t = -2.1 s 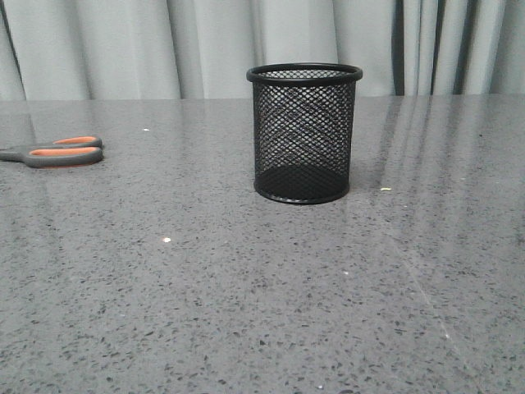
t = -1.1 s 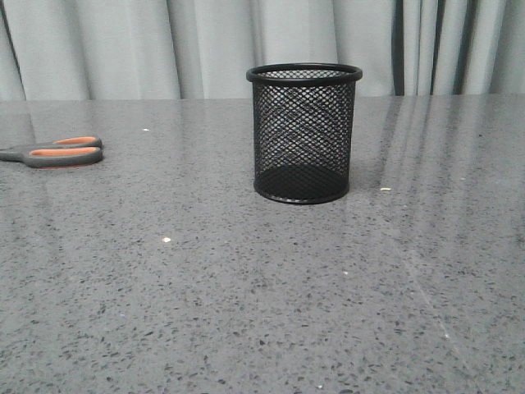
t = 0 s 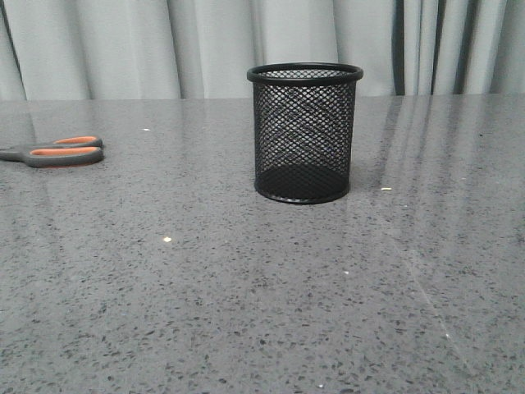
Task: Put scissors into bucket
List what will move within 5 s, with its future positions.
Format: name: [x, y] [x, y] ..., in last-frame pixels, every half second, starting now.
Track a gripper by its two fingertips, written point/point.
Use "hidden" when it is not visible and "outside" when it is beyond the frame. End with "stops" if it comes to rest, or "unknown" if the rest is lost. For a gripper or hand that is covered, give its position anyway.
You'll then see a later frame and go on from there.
robot's left gripper: outside outside outside outside outside outside [13, 116]/outside outside [5, 142]/outside [15, 143]/outside [17, 146]/[4, 158]

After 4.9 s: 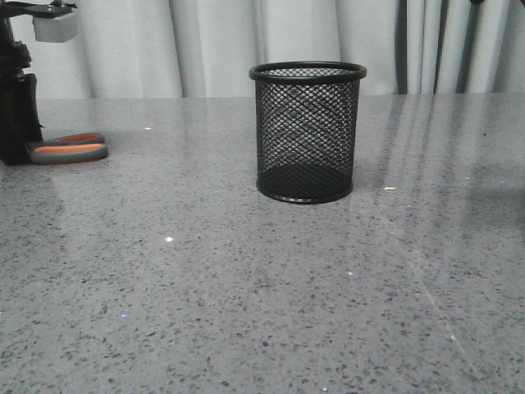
grey and orange scissors: [43, 150] [47, 150] [50, 149] [51, 149] [49, 147] [44, 130] [32, 66] hidden hidden hidden hidden
robot's left gripper: [17, 146]/[3, 158] [20, 147]/[10, 156] [19, 147]/[12, 154] [20, 147]/[13, 154] [18, 145]/[11, 152] [10, 127]/[3, 134] outside outside outside outside outside

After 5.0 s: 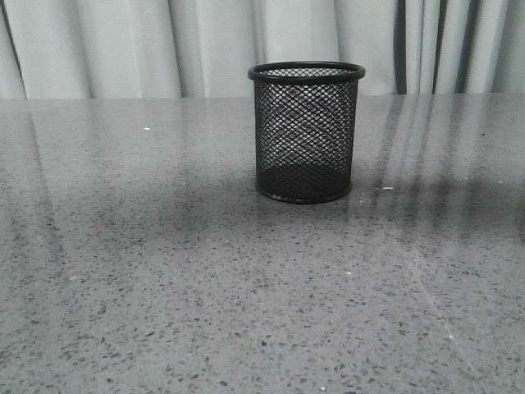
grey and orange scissors: hidden hidden hidden hidden hidden hidden [349, 2] [369, 25] [353, 46] [350, 62] [348, 72]

